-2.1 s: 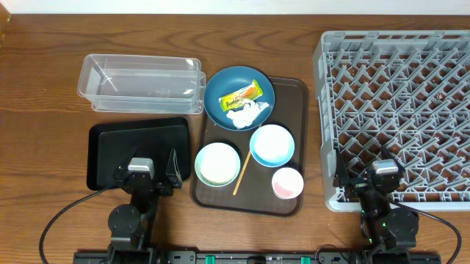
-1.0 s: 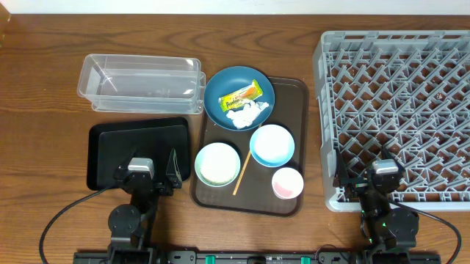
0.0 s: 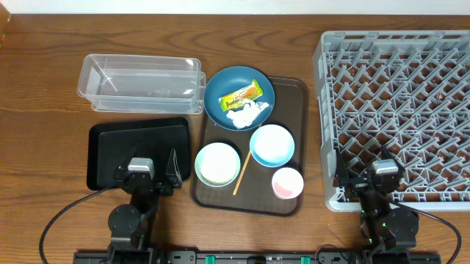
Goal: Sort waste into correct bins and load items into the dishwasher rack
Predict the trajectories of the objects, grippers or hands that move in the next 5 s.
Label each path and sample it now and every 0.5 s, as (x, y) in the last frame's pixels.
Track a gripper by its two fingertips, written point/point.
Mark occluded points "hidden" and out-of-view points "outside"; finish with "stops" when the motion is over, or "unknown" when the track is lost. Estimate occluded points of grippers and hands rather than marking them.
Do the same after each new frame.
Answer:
robot's left gripper: (138, 149)/(174, 151) (143, 153)/(176, 153) (143, 151)/(177, 148) (156, 171)/(189, 167) (160, 152)/(192, 150) (197, 105)/(228, 114) (235, 94)/(260, 110) (240, 106)/(255, 116) (244, 113)/(248, 115) (246, 112)/(247, 113) (211, 69)/(211, 70)
robot's right gripper: (339, 152)/(380, 147) (338, 152)/(378, 148) (342, 155)/(383, 152) (340, 156)/(381, 155) (340, 161)/(380, 161) stops

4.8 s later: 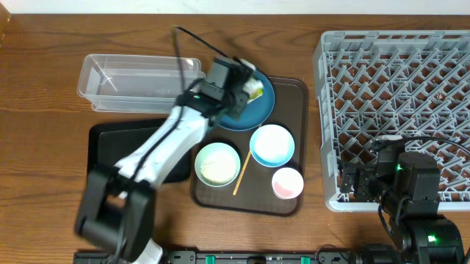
yellow snack wrapper: (241, 95) (241, 95) (241, 95) (241, 95) (241, 95) (241, 95) (241, 80) hidden hidden (152, 87) (152, 87)
robot's left gripper: (234, 89)/(235, 89) (184, 64)/(185, 64) (184, 63)/(199, 68) (233, 82)/(251, 94) (234, 97)/(251, 108) (242, 101)/(243, 103) (236, 84)/(236, 85) (176, 69)/(183, 71) (171, 89)/(192, 92) (198, 135)/(225, 138) (224, 164)/(244, 169)

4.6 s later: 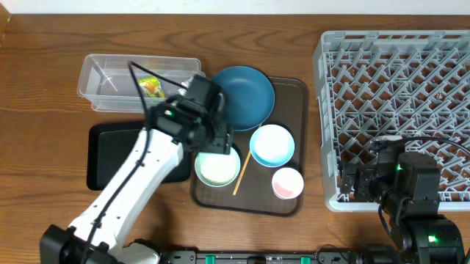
mint green bowl: (217, 164) hidden hidden hidden hidden hidden hidden (181, 149) (165, 144) (164, 142) (152, 133)
white rice: (217, 167) hidden hidden hidden hidden hidden hidden (181, 153) (164, 150) (156, 156) (148, 158)
robot's left gripper: (205, 141)/(230, 144) (228, 167)/(248, 172) (225, 171)/(243, 176) (228, 175)/(245, 180) (233, 175)/(245, 180) (235, 178)/(237, 179) (235, 172)/(236, 172) (212, 148)/(213, 148) (182, 137)/(182, 137) (170, 132)/(170, 131) (150, 122)/(150, 122)

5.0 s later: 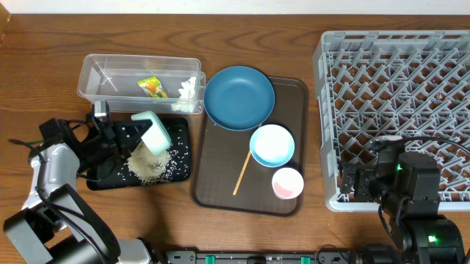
mint green bowl: (152, 133) (153, 134) (154, 135) (153, 135) (151, 133) (152, 131) (170, 133) (201, 153) (212, 162) (218, 163) hidden
robot's left gripper: (150, 122)/(150, 122) (150, 122)/(150, 121) (150, 122)/(150, 121) (150, 123)/(149, 122) (149, 121)/(149, 120) (149, 119)/(149, 119) (175, 124)/(175, 123) (222, 155)/(223, 155) (235, 165)/(236, 165) (230, 165)/(243, 170) (247, 162)/(262, 170)

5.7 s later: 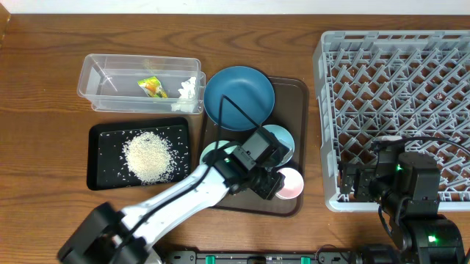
pale pink cup: (287, 183) (274, 164) (260, 145) (257, 129) (264, 117) (270, 116) (275, 120) (281, 123) (283, 125) (282, 128) (282, 132)
robot's left gripper: (270, 177)/(284, 187) (272, 176)/(273, 177) (245, 138)/(246, 138) (249, 138)/(250, 137) (258, 116)/(258, 116) (263, 121)/(263, 121) (266, 125)/(267, 124) (275, 130)/(276, 130) (276, 131)/(276, 131) (272, 132)/(279, 127) (236, 137)/(252, 133)
robot's right gripper: (340, 164)/(380, 163) (340, 164)/(380, 163) (340, 164)/(380, 163) (338, 149)/(376, 150) (299, 141)/(318, 120) (290, 147)/(292, 120) (291, 145)/(293, 115) (286, 146)/(286, 117) (282, 140)/(283, 119) (279, 144)/(280, 125) (279, 139)/(286, 127)

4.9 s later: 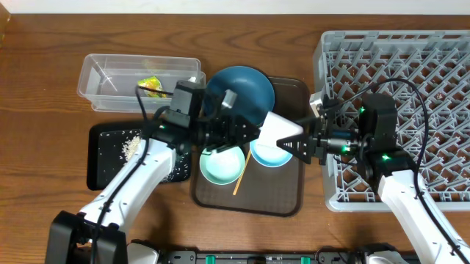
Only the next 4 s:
pale pink cup: (280, 132) (290, 131) (334, 118) (420, 143) (451, 156) (463, 152) (469, 142) hidden hidden
robot's left gripper: (246, 139)/(261, 134) (192, 139)/(214, 136) (173, 145)/(199, 141) (171, 145)/(197, 141) (131, 150)/(161, 137) (126, 152)/(158, 136) stops
robot's right gripper: (278, 141)/(284, 129) (288, 138)/(301, 132) (333, 125)/(356, 125) (417, 137)/(443, 149) (450, 149)/outside (466, 147)/outside outside outside outside

